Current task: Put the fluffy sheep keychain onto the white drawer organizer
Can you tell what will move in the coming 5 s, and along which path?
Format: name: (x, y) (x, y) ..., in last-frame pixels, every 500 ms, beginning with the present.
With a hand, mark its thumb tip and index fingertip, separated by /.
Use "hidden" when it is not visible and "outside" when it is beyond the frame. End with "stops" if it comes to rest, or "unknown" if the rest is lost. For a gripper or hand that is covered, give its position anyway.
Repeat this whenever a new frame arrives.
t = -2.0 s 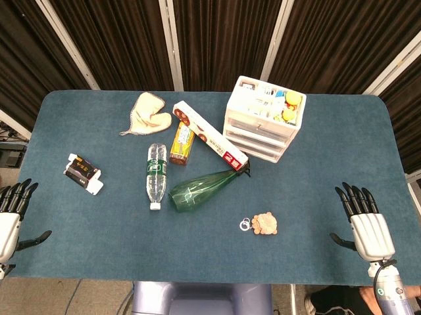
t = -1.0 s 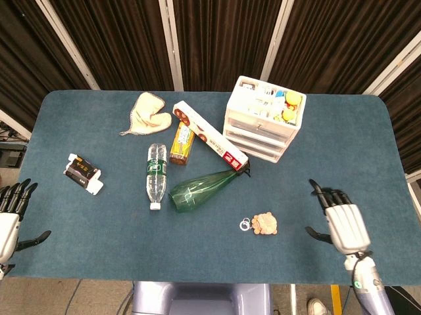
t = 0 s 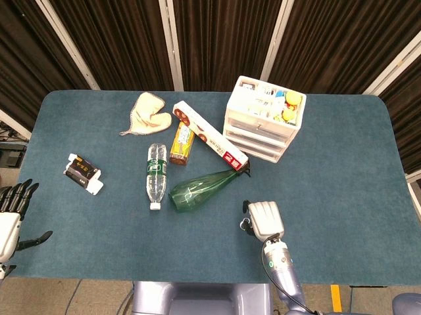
right robot hand: (245, 223)/(244, 212) (249, 225)/(249, 220) (245, 226)/(244, 221) (243, 225)/(241, 220) (243, 224)/(241, 220) (244, 222)/(243, 218) (245, 223)/(246, 219) (247, 223)/(248, 220) (247, 224)/(248, 220) (247, 224)/(247, 221) (247, 216)/(247, 213)

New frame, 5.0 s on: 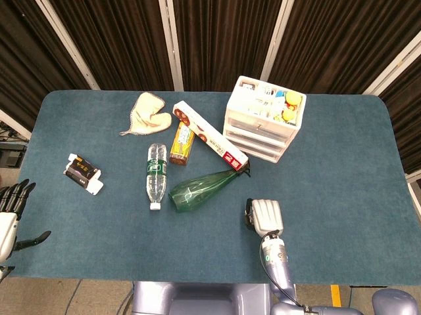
fluffy peach sheep keychain: (262, 220) (258, 193) (253, 186) (247, 173) (246, 165) (248, 157) (247, 146) (251, 146) stops
right robot hand: (247, 216)/(247, 213) (254, 189)/(257, 185) (256, 174)/(258, 170) (249, 161)/(251, 158) (244, 152)/(246, 148) (245, 143)/(247, 140) (249, 138)/(252, 134) (253, 136)/(256, 133) (251, 137)/(253, 134) (252, 138)/(255, 134) (249, 142)/(253, 133)

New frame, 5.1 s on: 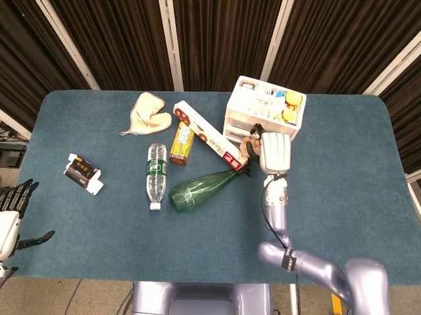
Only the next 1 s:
right robot hand: (248, 142)/(252, 133) (276, 174)/(279, 161) (320, 226)/(322, 188)

